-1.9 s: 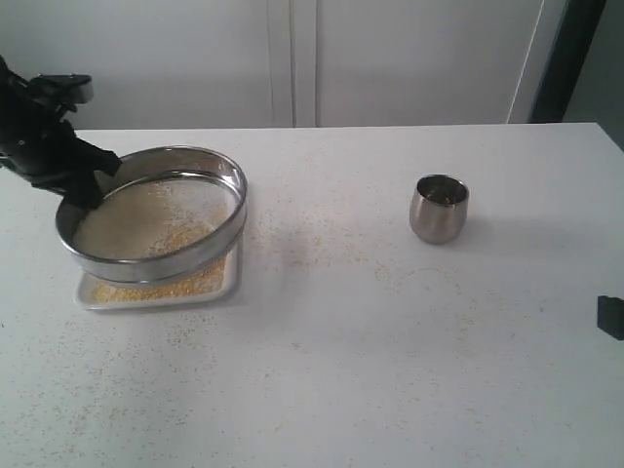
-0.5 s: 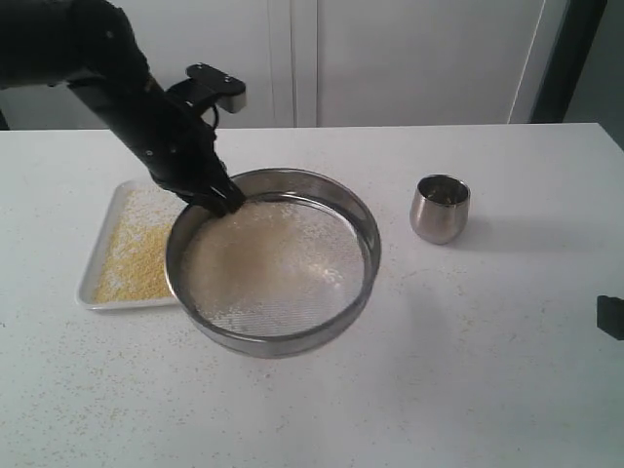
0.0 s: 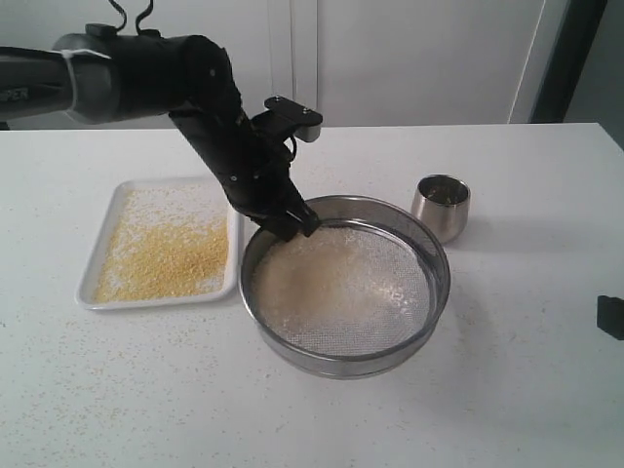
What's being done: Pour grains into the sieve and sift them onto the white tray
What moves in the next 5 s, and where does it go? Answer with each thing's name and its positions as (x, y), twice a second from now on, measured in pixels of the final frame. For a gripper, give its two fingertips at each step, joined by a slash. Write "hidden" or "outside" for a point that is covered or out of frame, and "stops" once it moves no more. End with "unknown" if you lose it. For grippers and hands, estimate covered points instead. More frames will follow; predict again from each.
round metal sieve: (344, 286) (357, 300) (359, 306) stops
robot's left gripper: (294, 225)/(301, 229) (307, 246)/(314, 249) (310, 256)/(317, 259) (297, 244)/(345, 259) (293, 240)/(344, 255) (276, 238)/(278, 239) (209, 217)/(212, 218) (121, 217)/(125, 218) (83, 227)/(86, 228) (20, 223)/(25, 224) outside

